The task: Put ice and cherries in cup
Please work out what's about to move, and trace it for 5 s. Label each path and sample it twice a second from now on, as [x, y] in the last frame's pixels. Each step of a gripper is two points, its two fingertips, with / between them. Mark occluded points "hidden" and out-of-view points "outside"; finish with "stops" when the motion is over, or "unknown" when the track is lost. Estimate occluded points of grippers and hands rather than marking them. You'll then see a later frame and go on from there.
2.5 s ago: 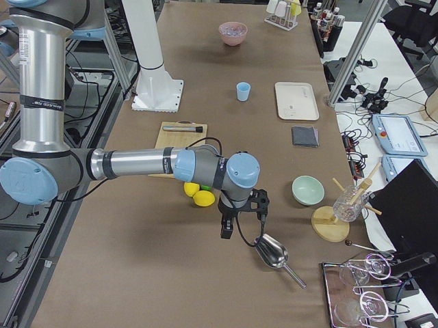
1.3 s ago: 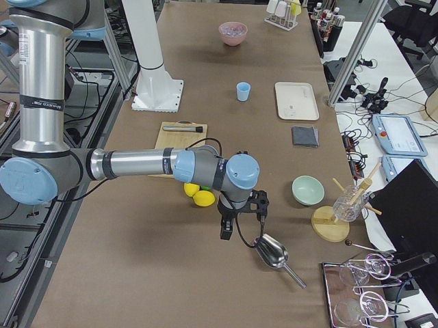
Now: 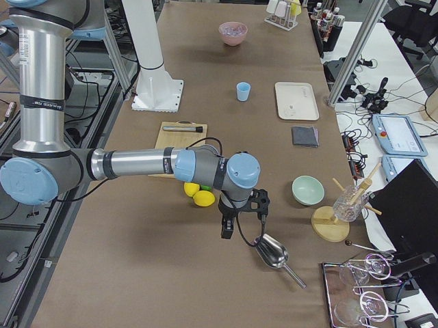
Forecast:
robot's left gripper: outside outside outside outside outside outside/[249, 2] [255, 6]/[249, 10] [255, 8]/[250, 12] [249, 15]/[243, 21] [241, 22]/[234, 28] [236, 30]/[230, 34]
robot's right gripper: [226, 210]/[225, 234] [227, 209]/[226, 233] [228, 207]/[226, 232] [228, 207]/[227, 231] [229, 205]/[228, 230] [229, 203]/[228, 227] [229, 202]/[228, 226] [228, 203]/[227, 227] [230, 202]/[229, 226] stops

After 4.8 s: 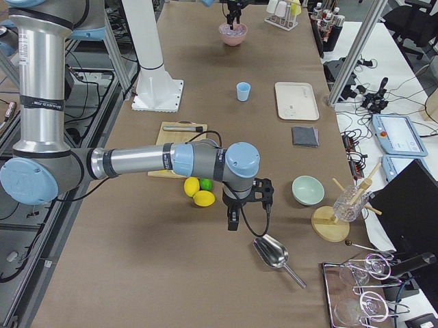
clear ice cube: [230, 31] [230, 31] [230, 31] [230, 31] [230, 31] [230, 31] [231, 30] [235, 27] [245, 22] [250, 36] [250, 60]
robot's left gripper: [237, 27]/[231, 32] [235, 31]/[231, 35] [234, 32]/[230, 35] [233, 32]/[229, 36] [232, 33]/[229, 36] [230, 34]/[229, 36] [231, 34]/[229, 35] [237, 27]/[235, 28] [247, 22]/[245, 24] [257, 33]/[255, 34] [251, 63]/[249, 64]

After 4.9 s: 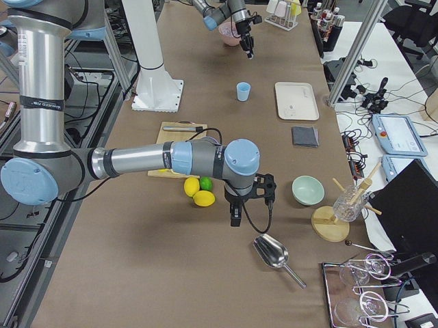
clear ice cube: [250, 57] [247, 73] [244, 80] [243, 83] hidden hidden hidden hidden hidden hidden hidden
robot's left gripper: [253, 57]/[251, 58] [249, 76]/[247, 78] [244, 83]/[242, 84] [244, 83]/[242, 85] [246, 78]/[241, 82] [251, 51]/[246, 57] [246, 22]/[241, 29] [243, 16]/[237, 21] [241, 18]/[236, 23] [241, 24]/[235, 30] [239, 28]/[233, 33]

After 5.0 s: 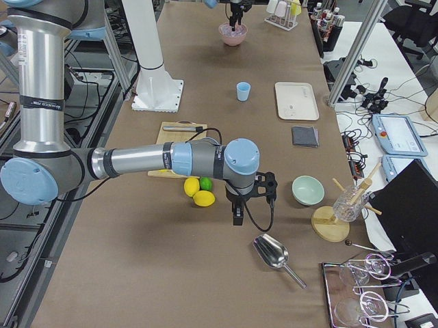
clear ice cube: [235, 33] [235, 33] [235, 33] [235, 33] [235, 33] [235, 33] [235, 32] [237, 28] [238, 24] [245, 26] [253, 28]
robot's left gripper: [239, 28]/[233, 34] [238, 29]/[232, 35] [237, 31]/[231, 36] [236, 31]/[231, 37] [236, 33]/[230, 38] [235, 36]/[231, 40] [234, 37]/[232, 39] [234, 36]/[232, 37] [236, 28]/[235, 30] [242, 24]/[240, 25] [252, 30]/[249, 31]

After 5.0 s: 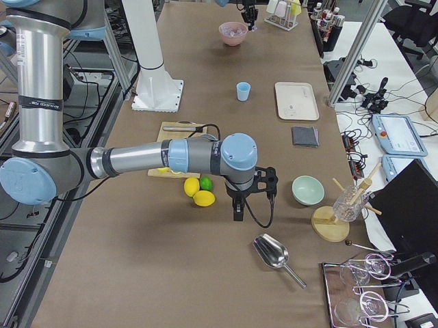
clear ice cube: [254, 28] [252, 45] [249, 63] [247, 80] hidden hidden hidden hidden hidden hidden hidden
robot's left gripper: [252, 32]/[250, 33] [250, 63]/[248, 63] [249, 80]/[247, 81] [246, 85]/[244, 86] [244, 86]/[243, 87] [245, 86]/[242, 88] [248, 74]/[242, 79] [250, 40]/[244, 46] [242, 20]/[236, 26] [233, 17]/[229, 24] [235, 22]/[230, 29]

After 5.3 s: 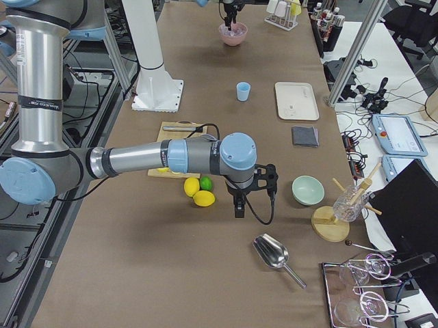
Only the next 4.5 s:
clear ice cube: [231, 34] [231, 34] [231, 34] [231, 34] [231, 34] [232, 33] [234, 30] [243, 33] [254, 36] [264, 40]
robot's left gripper: [234, 26]/[230, 33] [232, 30]/[228, 36] [233, 34]/[230, 39] [233, 33]/[229, 38] [232, 34]/[230, 38] [232, 35]/[230, 38] [234, 32]/[232, 35] [243, 18]/[242, 20] [261, 17]/[259, 19] [262, 44]/[261, 45]

